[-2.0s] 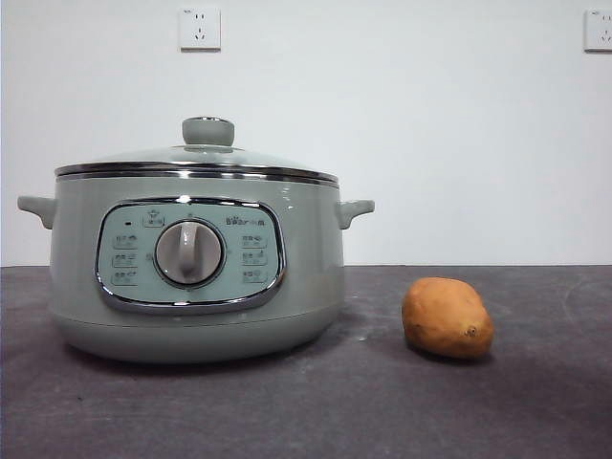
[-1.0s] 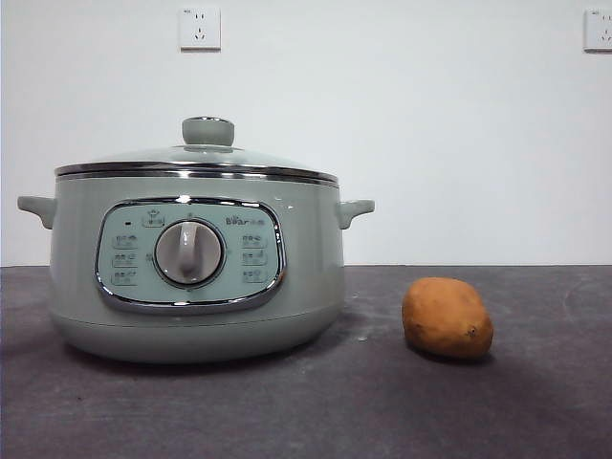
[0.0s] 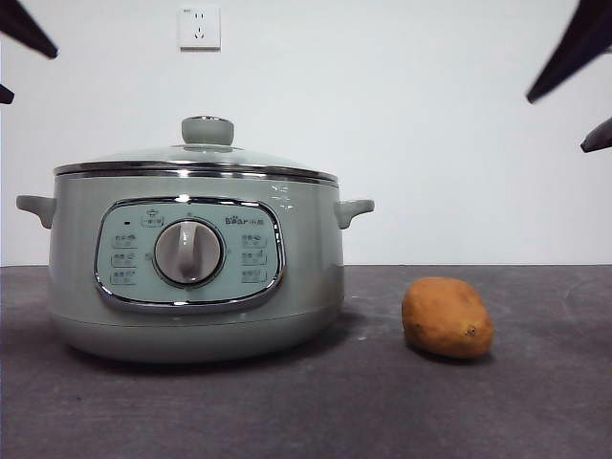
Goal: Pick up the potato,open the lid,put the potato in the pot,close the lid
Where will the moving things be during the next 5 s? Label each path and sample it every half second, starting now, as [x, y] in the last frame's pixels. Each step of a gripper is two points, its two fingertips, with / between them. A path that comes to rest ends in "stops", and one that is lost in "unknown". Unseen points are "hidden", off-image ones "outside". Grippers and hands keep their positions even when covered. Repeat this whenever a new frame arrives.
potato: [447, 317] [449, 317] [457, 317] [510, 178] [534, 151] [532, 150] [462, 115] [384, 81] hidden hidden hidden
glass pot lid: [198, 158] [198, 158] [198, 158] [198, 158] [198, 158] [198, 158] [128, 34] hidden hidden hidden hidden
left gripper: [12, 99]/[55, 54] [16, 84]/[73, 21] [15, 86]/[72, 23] [78, 61]/[127, 2] [182, 130]/[244, 107] [186, 139]/[240, 134] outside outside outside outside outside
right gripper: [529, 99]/[582, 148] [421, 176]/[517, 204] [410, 317]/[494, 312] [452, 185]/[553, 177] [472, 159]/[580, 149] [470, 157]/[578, 148] [410, 111]/[505, 122] [301, 109]/[383, 134] [205, 213]/[278, 225] [178, 250]/[254, 256] [203, 112]/[278, 134]

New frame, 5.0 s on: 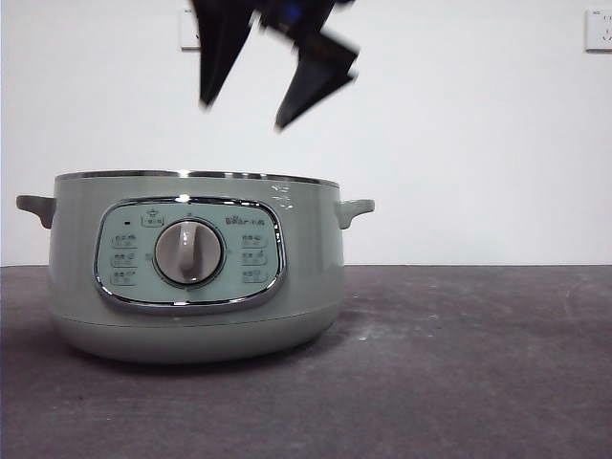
glass pot lid: hidden [143, 62] [198, 147] [195, 153] stops
left gripper: outside [109, 21]/[180, 16] [187, 118]/[242, 118] [183, 128]/[239, 129] [182, 139]/[236, 140] [172, 146]/[234, 142] outside outside [44, 40]/[52, 32] outside outside
right gripper: [205, 105]/[279, 127] outside outside outside outside outside outside outside [572, 21]/[579, 30] stops

